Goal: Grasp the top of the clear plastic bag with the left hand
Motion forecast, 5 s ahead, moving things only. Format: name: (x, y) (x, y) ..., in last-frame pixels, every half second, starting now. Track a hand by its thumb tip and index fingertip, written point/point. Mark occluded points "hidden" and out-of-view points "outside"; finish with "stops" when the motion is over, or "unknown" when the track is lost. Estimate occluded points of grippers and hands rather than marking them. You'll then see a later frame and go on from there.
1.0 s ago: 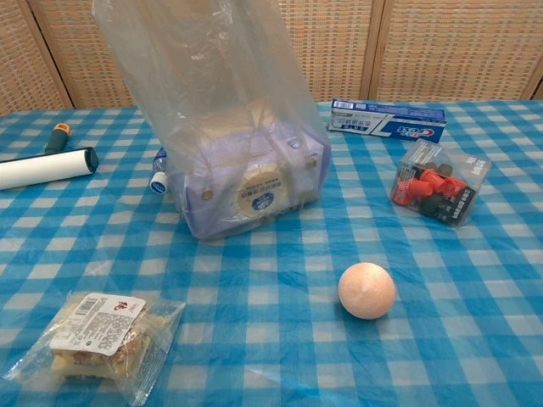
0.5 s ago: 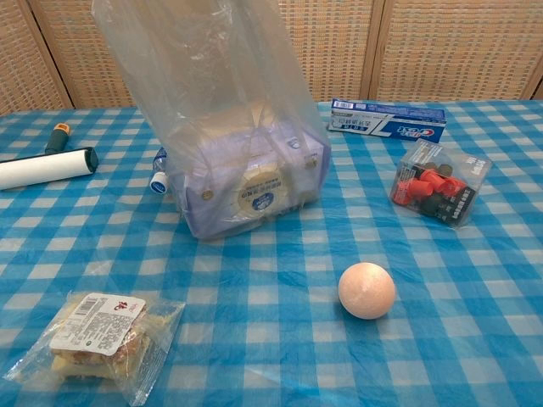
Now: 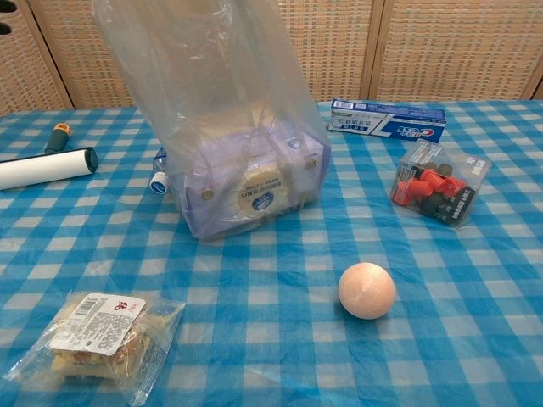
clear plastic bag with purple wipes pack: (225, 116) (227, 116) (232, 118) (228, 119) (221, 119) (227, 120) (237, 122) (242, 118) (250, 114) (255, 116) (250, 118)
left black robot hand: (0, 0)/(15, 0) (89, 0)/(136, 0) (139, 0)/(181, 0) (129, 0)/(171, 0) (93, 0)/(136, 0) (140, 0)/(170, 0) (218, 26)/(210, 0) outside outside outside outside

